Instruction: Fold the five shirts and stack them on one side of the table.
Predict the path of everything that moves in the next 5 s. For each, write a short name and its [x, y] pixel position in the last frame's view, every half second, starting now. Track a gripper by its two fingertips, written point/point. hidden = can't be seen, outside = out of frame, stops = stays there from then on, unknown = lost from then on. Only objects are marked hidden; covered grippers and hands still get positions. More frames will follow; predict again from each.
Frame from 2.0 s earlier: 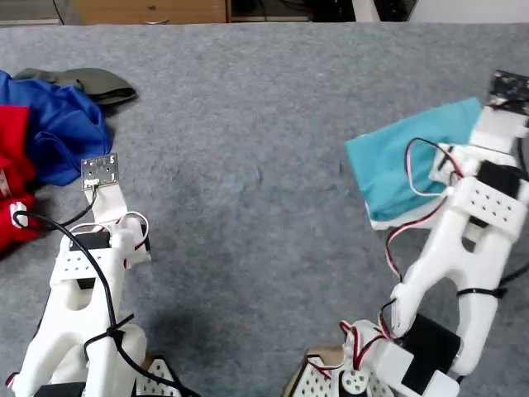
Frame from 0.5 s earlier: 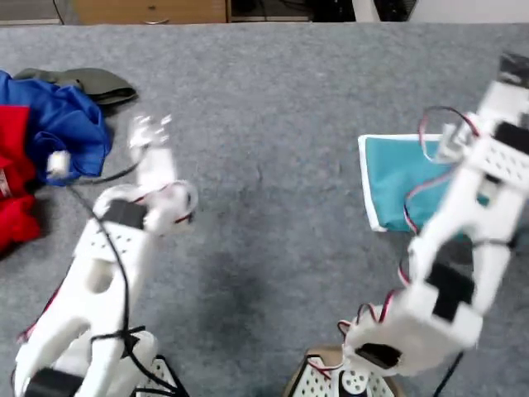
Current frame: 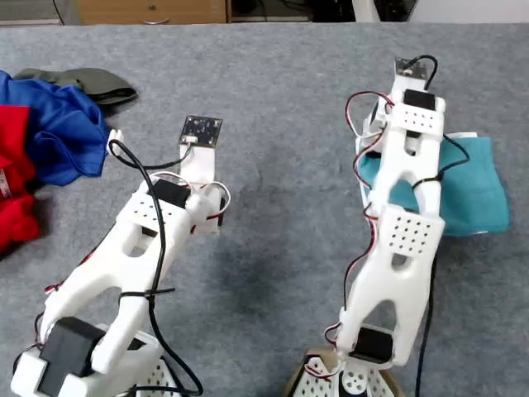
red printed T-shirt: [12, 176] [12, 176] [12, 176] [12, 176] [12, 176] [12, 176] [12, 176] [12, 176] [12, 179] [29, 183] [102, 216]
left gripper: [187, 222]/[195, 223] [187, 222]/[195, 223] [187, 222]/[195, 224] [187, 224]/[195, 226] [187, 225]/[195, 226] [169, 225]/[178, 225] [85, 216]/[96, 210] [0, 207]/[15, 195] [1, 219]/[11, 203] [28, 201]/[35, 198] [120, 215]/[130, 216]
right gripper: [388, 147]/[408, 151] [436, 144]/[452, 151] [472, 146]/[485, 155] [466, 159]/[477, 167] [468, 160]/[478, 166] [457, 158]/[470, 163] [444, 155]/[458, 160] [431, 153]/[446, 157] [404, 151]/[419, 154] [402, 154]/[417, 157] [387, 160]/[403, 162]

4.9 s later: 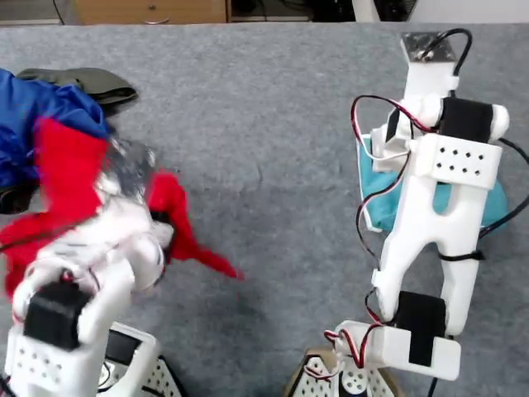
red printed T-shirt: [99, 213] [114, 225] [128, 237] [136, 246] [148, 247] [181, 239] [215, 232] [222, 230] [229, 229] [208, 238] [208, 245]
left gripper: [129, 208]/[139, 211] [84, 240]/[96, 235] [39, 271]/[52, 259] [19, 291]/[33, 275] [35, 289]/[50, 273] [49, 274]/[65, 258] [63, 259]/[81, 243] [76, 259]/[94, 247] [89, 260]/[107, 251] [72, 289]/[82, 285] [70, 287]/[79, 285]
right gripper: [404, 157]/[419, 160] [320, 173]/[336, 170] [236, 189]/[254, 181] [174, 208]/[189, 198] [186, 215]/[194, 209] [256, 199]/[264, 194] [326, 184]/[333, 179] [336, 162]/[350, 155] [346, 141]/[368, 131] [330, 139]/[351, 129] [249, 157]/[269, 146]

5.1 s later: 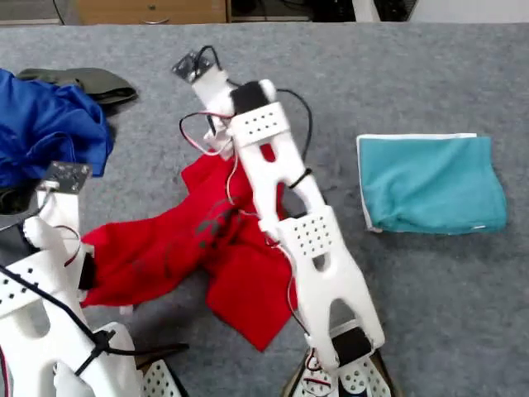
red printed T-shirt: [209, 246] [203, 249] [198, 250] [197, 247] [196, 243] [196, 242] [195, 244] [194, 244] [193, 242] stops
left gripper: [71, 285]/[79, 283] [55, 260]/[71, 249] [45, 237]/[67, 220] [62, 220]/[79, 209] [79, 204]/[90, 197] [77, 196]/[92, 188] [67, 205]/[89, 191] [79, 209]/[98, 195] [83, 194]/[96, 186] [85, 187]/[95, 180] [68, 195]/[87, 181]
right gripper: [230, 162]/[250, 151] [236, 172]/[252, 161] [243, 179]/[256, 170] [253, 179]/[264, 171] [263, 179]/[271, 173] [269, 179]/[276, 174] stops

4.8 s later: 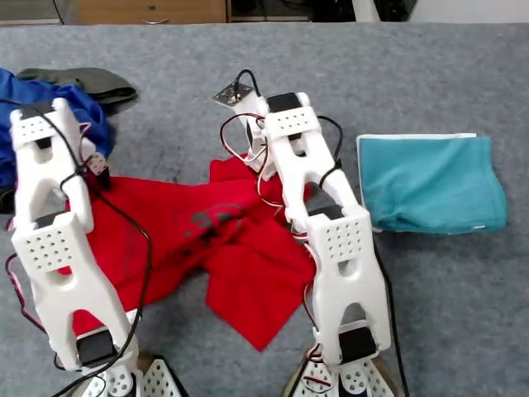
left gripper: [81, 198]/[98, 186] [50, 190]/[71, 173] [64, 197]/[84, 181] [74, 206]/[85, 198] [60, 204]/[77, 191] [46, 199]/[68, 180] [62, 189]/[80, 171] [65, 185]/[79, 172] [68, 181]/[78, 173] stops

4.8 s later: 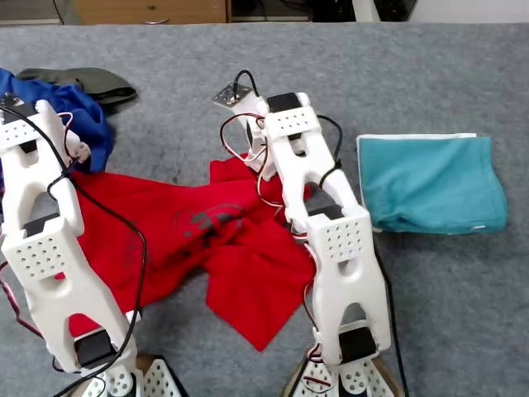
right gripper: [269, 179]/[276, 174] [269, 179]/[276, 174] [269, 179]/[276, 174] [269, 179]/[276, 174] [277, 157]/[285, 153] [269, 144]/[289, 135] [275, 149]/[295, 141] [278, 153]/[298, 146] [274, 154]/[293, 147] [270, 158]/[285, 152] [269, 159]/[279, 154]

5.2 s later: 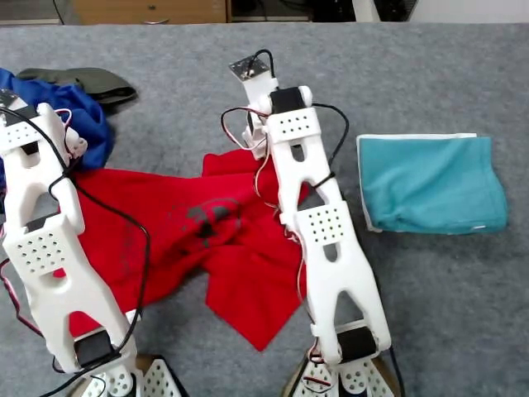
red printed T-shirt: [191, 235] [191, 233] [195, 217] [218, 182] [236, 179] [242, 190] [268, 211] [225, 195] [211, 165] [199, 154] [190, 151]
left gripper: [69, 176]/[75, 171] [68, 175]/[75, 170] [57, 157]/[64, 152] [10, 119]/[18, 113] [0, 194]/[7, 188] [0, 224]/[7, 218] [0, 229]/[7, 222] [0, 185]/[9, 179] [46, 129]/[55, 123] [47, 94]/[56, 88] [40, 76]/[48, 70]
right gripper: [270, 158]/[278, 155] [271, 151]/[279, 148] [283, 105]/[292, 101] [335, 42]/[352, 36] [375, 22]/[399, 19] [402, 31]/[431, 28] [453, 83]/[487, 75] [348, 19]/[369, 17] [286, 3]/[299, 0] [277, 6]/[288, 2] [276, 8]/[287, 3]

